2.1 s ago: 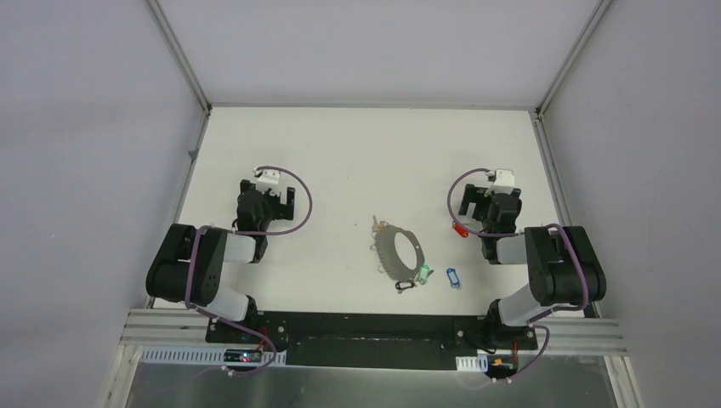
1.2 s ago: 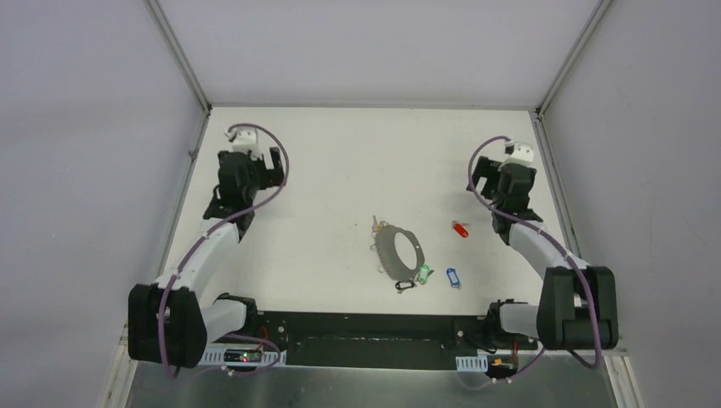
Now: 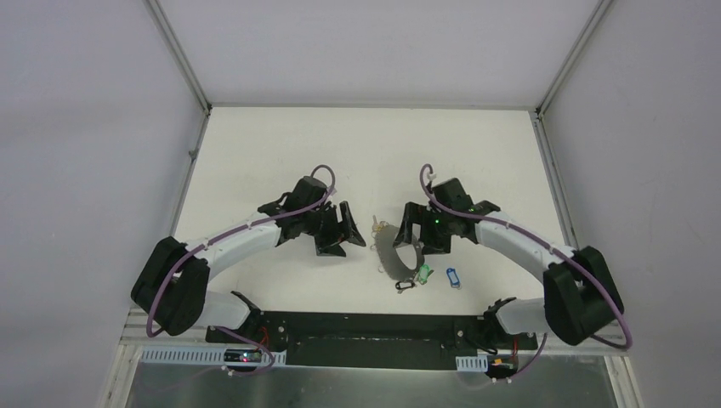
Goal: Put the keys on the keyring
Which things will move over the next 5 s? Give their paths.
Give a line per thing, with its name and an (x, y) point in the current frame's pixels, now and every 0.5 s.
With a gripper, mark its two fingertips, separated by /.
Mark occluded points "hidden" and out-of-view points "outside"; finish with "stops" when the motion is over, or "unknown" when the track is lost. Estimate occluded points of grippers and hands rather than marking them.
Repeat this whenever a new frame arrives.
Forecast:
large metal keyring with tagged keys: (399, 252) (399, 252) (394, 255) (391, 256) (389, 256) (381, 258) (381, 258) (381, 258) (376, 253) (370, 248) (361, 247)
robot's left gripper: (347, 253)/(364, 243) (341, 240)/(357, 231) (334, 248)/(351, 239) (338, 260)/(352, 252) (344, 256)/(356, 249) (352, 259)/(362, 255) (358, 256)/(365, 255) (357, 253)/(363, 253) (360, 253)/(360, 253) (359, 235)/(359, 235) (357, 231)/(357, 231)
robot's right gripper: (395, 245)/(420, 252) (369, 244)/(394, 248) (364, 252)/(391, 253) (381, 246)/(407, 249) (395, 251)/(420, 257) (381, 266)/(403, 276) (388, 267)/(412, 274) (390, 268)/(414, 274) (391, 269)/(415, 276) (392, 251)/(416, 257) (398, 237)/(422, 241)

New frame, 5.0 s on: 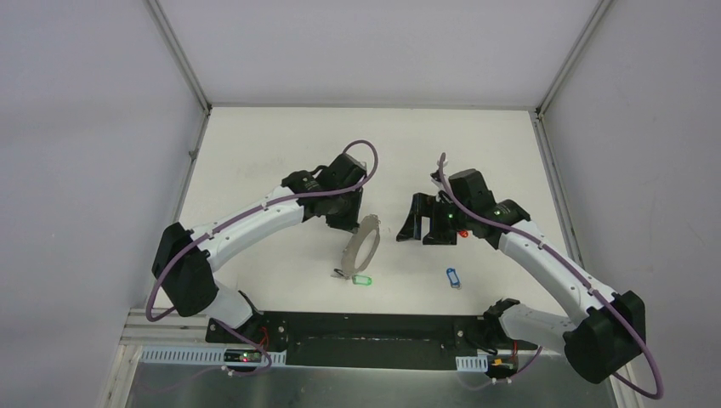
large metal keyring with tagged keys: (360, 247) (366, 255) (373, 264) (374, 265) (372, 264) (367, 260) stops
robot's left gripper: (357, 231)/(357, 231) (362, 241)/(362, 241) (360, 244)/(372, 244) (332, 249)/(353, 242) (335, 266)/(346, 261) (338, 256)/(346, 253) (341, 245)/(350, 244) (342, 238)/(351, 237) (355, 226)/(363, 226) (361, 227)/(366, 227) (364, 229)/(364, 229)
robot's right gripper: (398, 237)/(422, 241) (395, 235)/(418, 241) (395, 247)/(419, 255) (391, 252)/(414, 261) (382, 249)/(401, 260) (376, 237)/(396, 245) (392, 247)/(413, 256) (381, 242)/(402, 249) (378, 239)/(398, 246) (387, 236)/(406, 244) (388, 236)/(408, 245)

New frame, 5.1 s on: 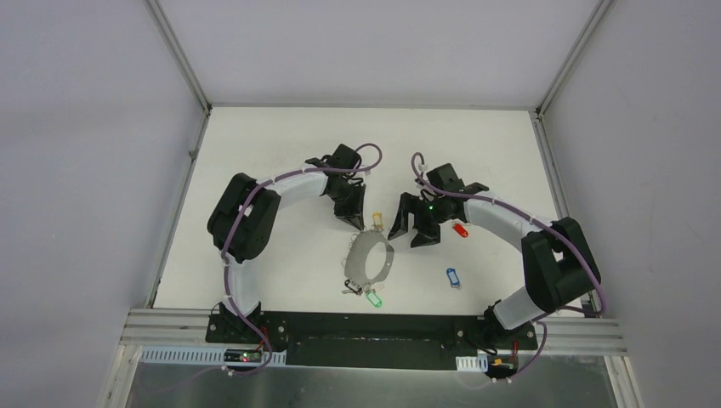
large metal keyring with tagged keys: (368, 259) (367, 251) (365, 242) (363, 252) (373, 260) (376, 263) (376, 264) (381, 264) (385, 263) (386, 261) (391, 261)
robot's left gripper: (365, 229)/(365, 229) (368, 215)/(368, 215) (366, 220)/(366, 220) (367, 243)/(367, 243) (376, 245)/(376, 245) (378, 246)/(378, 246) (379, 246)/(379, 247) (367, 225)/(371, 236) (379, 240)/(380, 248) (384, 242)/(384, 247) (385, 242)/(386, 246)
robot's right gripper: (389, 237)/(410, 245) (396, 219)/(416, 220) (396, 217)/(407, 201) (381, 234)/(383, 218) (378, 256)/(378, 238) (378, 248)/(378, 244) (377, 248)/(377, 248) (384, 245)/(384, 245) stops

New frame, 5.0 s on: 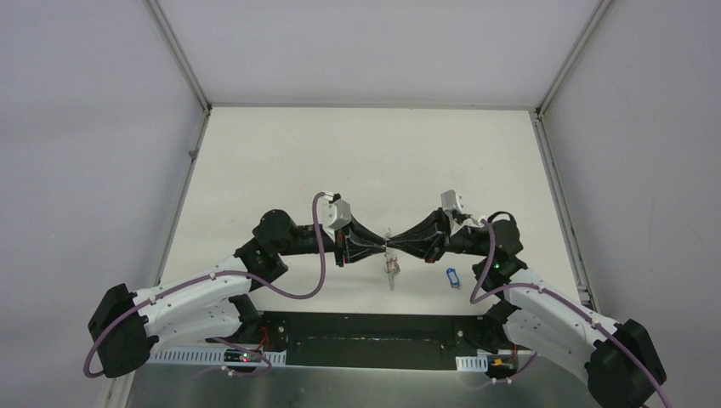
large metal keyring with tagged keys: (391, 261) (381, 262) (375, 261) (366, 261) (359, 262) (359, 264) (362, 266) (368, 265) stops
robot's left gripper: (385, 242)/(386, 246) (384, 243)/(384, 243) (375, 241)/(375, 241) (363, 242)/(363, 242) (357, 245)/(357, 245) (356, 245)/(356, 245) (347, 233)/(352, 251) (357, 235)/(361, 249) (370, 239)/(371, 244) stops
robot's right gripper: (386, 242)/(386, 242) (386, 242)/(386, 242) (388, 257)/(389, 232) (378, 246)/(378, 231) (359, 247)/(358, 237) (356, 242)/(356, 242) (363, 246)/(363, 246) (367, 243)/(367, 243) stops

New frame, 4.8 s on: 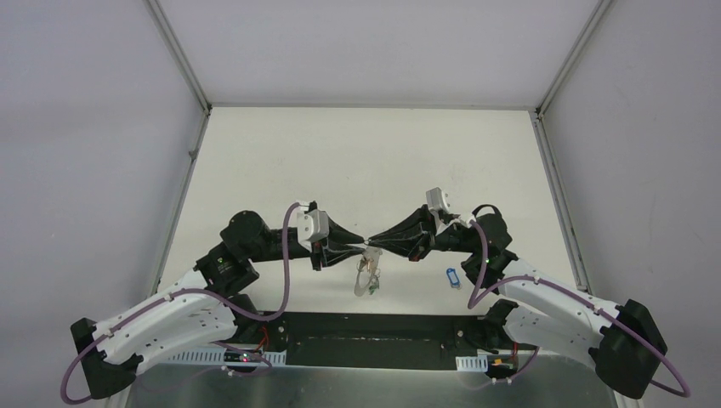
robot's right gripper: (369, 240)/(369, 240) (369, 240)/(369, 240) (370, 241)/(370, 239) (386, 260)/(390, 220) (390, 253)/(402, 219) (389, 226)/(412, 216) (406, 224)/(434, 232) (438, 228)/(463, 243) (450, 214)/(463, 222) (452, 219)/(462, 225) (455, 226)/(458, 228)

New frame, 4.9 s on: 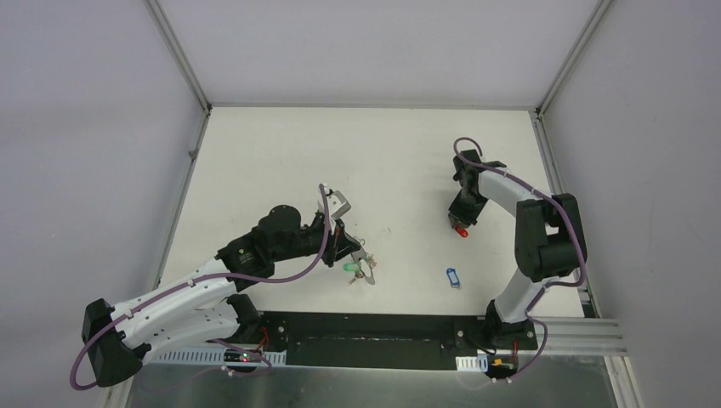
key with red tag: (461, 230) (464, 230) (438, 228) (412, 218) (411, 235) (407, 241) (417, 233) (419, 233) (413, 235) (389, 246) (375, 261)
robot's left gripper: (360, 245)/(360, 245) (360, 245)/(360, 245) (360, 246)/(360, 246) (358, 246)/(358, 246) (356, 247)/(356, 247) (354, 249)/(354, 249) (349, 249)/(349, 249) (347, 242)/(347, 242) (350, 245)/(350, 245) (362, 251)/(362, 251) (365, 259)/(365, 259)
robot's right gripper: (455, 226)/(458, 228) (457, 227)/(457, 227) (449, 218)/(449, 218) (415, 216)/(415, 216) (414, 230)/(414, 230) (409, 237)/(409, 237) (420, 225)/(420, 225) (421, 229)/(421, 229) (420, 230)/(420, 230) (391, 239)/(391, 239) (375, 257)/(375, 257)

